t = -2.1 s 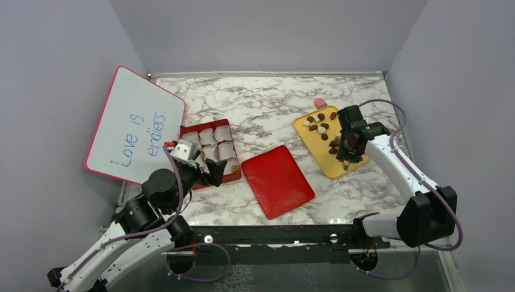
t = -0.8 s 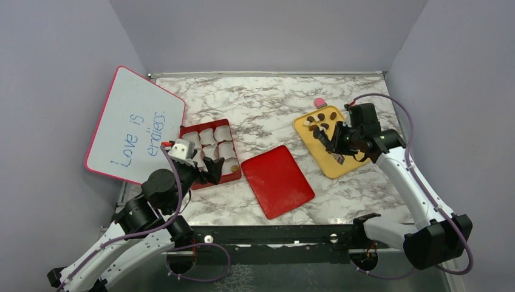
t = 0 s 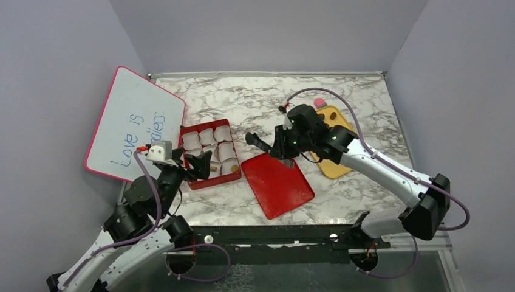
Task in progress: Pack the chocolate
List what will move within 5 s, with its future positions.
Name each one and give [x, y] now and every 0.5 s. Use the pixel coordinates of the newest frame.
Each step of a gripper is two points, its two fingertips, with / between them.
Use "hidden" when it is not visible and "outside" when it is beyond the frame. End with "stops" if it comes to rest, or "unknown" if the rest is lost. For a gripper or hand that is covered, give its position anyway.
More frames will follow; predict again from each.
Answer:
brown rectangular chocolate: [249, 138] [240, 143] [230, 148] [226, 151] stops
robot's left gripper: [183, 147]/[210, 150] [174, 148]/[199, 149] [170, 149]/[195, 150] [170, 150]/[194, 151] [169, 150]/[194, 151] [172, 151]/[197, 151] [197, 151]/[223, 157] stops
robot's right gripper: [271, 154]/[275, 153] [245, 159]/[248, 157] [237, 160]/[241, 159] [236, 162]/[241, 160] [235, 161]/[241, 159] [244, 152]/[250, 150] [286, 159]/[293, 157] [327, 155]/[335, 155] stops

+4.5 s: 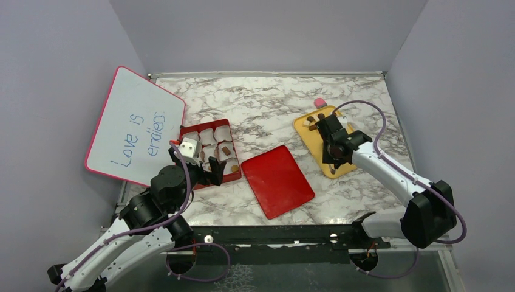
dark oval chocolate: hidden hidden hidden hidden hidden [268, 133] [228, 140] [212, 149] [208, 154] stops
robot's left gripper: [199, 153]/[225, 161] [199, 153]/[225, 160] [199, 153]/[224, 160] [199, 153]/[225, 160] [197, 153]/[223, 160] [188, 152]/[214, 158] [174, 153]/[199, 156] stops
robot's right gripper: [328, 160]/[334, 160] [329, 158]/[334, 158] [330, 157]/[335, 157] [327, 156]/[332, 156] [317, 148]/[321, 148] [284, 151]/[288, 150] [243, 157]/[247, 156] [226, 163]/[230, 162] [223, 168]/[227, 166] [223, 166]/[228, 163] [223, 163]/[230, 160]

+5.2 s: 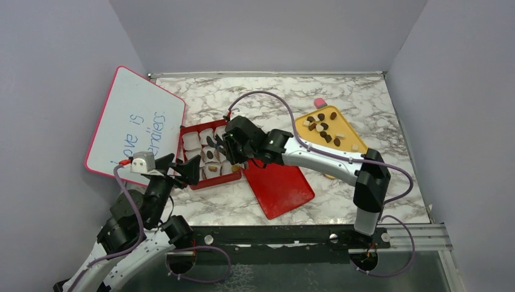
dark round chocolate: [328, 139] [328, 139] hidden hidden hidden hidden hidden hidden [296, 130] [261, 133] [234, 141]
robot's left gripper: [174, 153]/[199, 155] [194, 153]/[219, 157] [202, 154]/[227, 161] [199, 154]/[224, 160] [198, 154]/[224, 160] [198, 154]/[223, 160] [198, 154]/[223, 160] [198, 154]/[223, 160] [197, 154]/[222, 160] [182, 147]/[208, 151] [173, 146]/[198, 148]
robot's right gripper: [228, 157]/[234, 155] [263, 149]/[270, 146] [314, 141]/[321, 141] [327, 148]/[334, 148] [327, 150]/[335, 150] [327, 154]/[334, 154] [328, 153]/[333, 153] [327, 151]/[331, 151] [314, 150]/[318, 150] [275, 157]/[278, 156] [235, 161]/[238, 160]

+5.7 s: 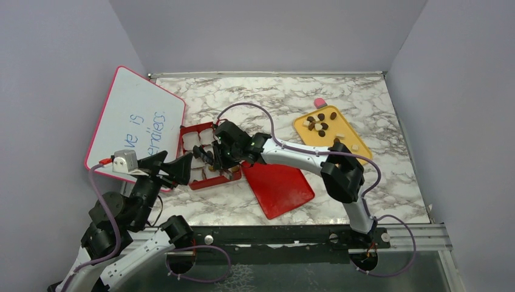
robot's left gripper: [167, 150]/[191, 152] [165, 150]/[190, 152] [164, 150]/[188, 152] [169, 151]/[195, 152] [191, 151]/[217, 154] [203, 153]/[228, 159] stops
robot's right gripper: [215, 169]/[218, 168] [209, 170]/[214, 168] [212, 169]/[217, 167] [226, 162]/[231, 160] [264, 155]/[270, 153] [311, 141]/[317, 140] [321, 147]/[328, 147] [332, 148]/[339, 149] [336, 156]/[342, 157] stops

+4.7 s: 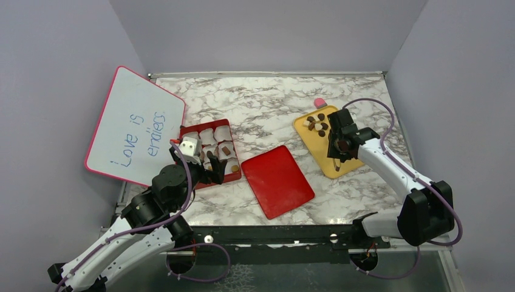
brown oval chocolate: hidden hidden hidden hidden [307, 138] [307, 137] [307, 137] [308, 136] [309, 134] [311, 130] [311, 123]
robot's right gripper: [333, 155]/[340, 156] [333, 156]/[339, 157] [334, 155]/[339, 156] [334, 154]/[338, 155] [332, 151]/[337, 152] [320, 152]/[326, 153] [317, 153]/[324, 153] [314, 151]/[321, 150] [315, 154]/[322, 153] [318, 151]/[323, 150] [319, 147]/[324, 147]

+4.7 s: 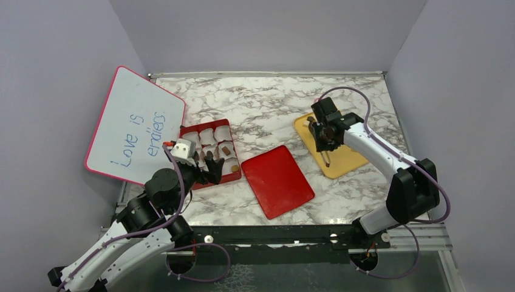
brown oval chocolate: [312, 128] [311, 122] [301, 121] [266, 118] [241, 126] [223, 133] stops
robot's left gripper: [197, 151]/[223, 158] [197, 151]/[222, 157] [197, 151]/[223, 157] [194, 151]/[220, 157] [184, 151]/[210, 155] [181, 151]/[206, 154] [181, 151]/[206, 154] [183, 150]/[209, 154] [187, 150]/[214, 154] stops
robot's right gripper: [320, 150]/[324, 149] [319, 147]/[325, 146] [316, 147]/[320, 146] [278, 143]/[282, 142] [239, 145]/[243, 143] [237, 147]/[242, 144] [236, 144]/[242, 141] [244, 142]/[250, 138] [285, 135]/[292, 133] [322, 147]/[329, 147] [336, 149]/[344, 149]

